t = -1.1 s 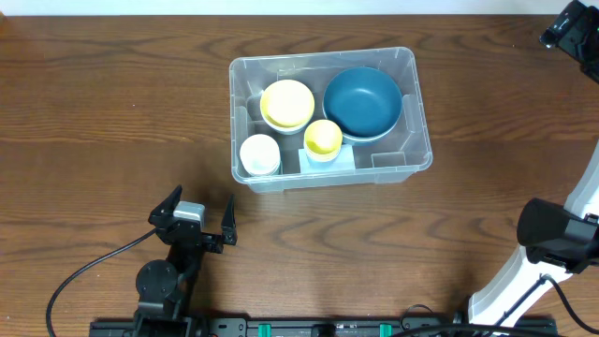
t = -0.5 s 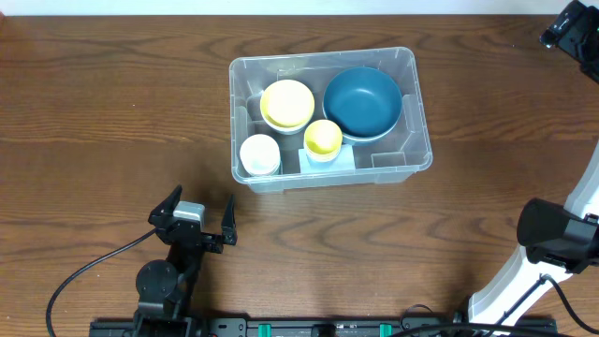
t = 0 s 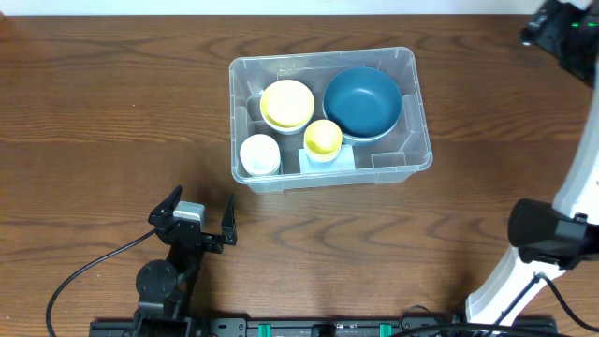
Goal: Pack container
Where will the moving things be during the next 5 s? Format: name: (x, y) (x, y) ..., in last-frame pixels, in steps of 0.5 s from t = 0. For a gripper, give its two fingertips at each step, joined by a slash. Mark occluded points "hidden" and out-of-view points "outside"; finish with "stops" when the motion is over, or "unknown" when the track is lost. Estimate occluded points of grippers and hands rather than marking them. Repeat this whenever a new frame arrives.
robot's right gripper: (533, 33)/(582, 66) (466, 61)/(523, 83) (489, 92)/(547, 116) (495, 131)/(544, 145) (474, 170)/(517, 178) (454, 177)/(503, 182) (439, 187)/(490, 186) stops

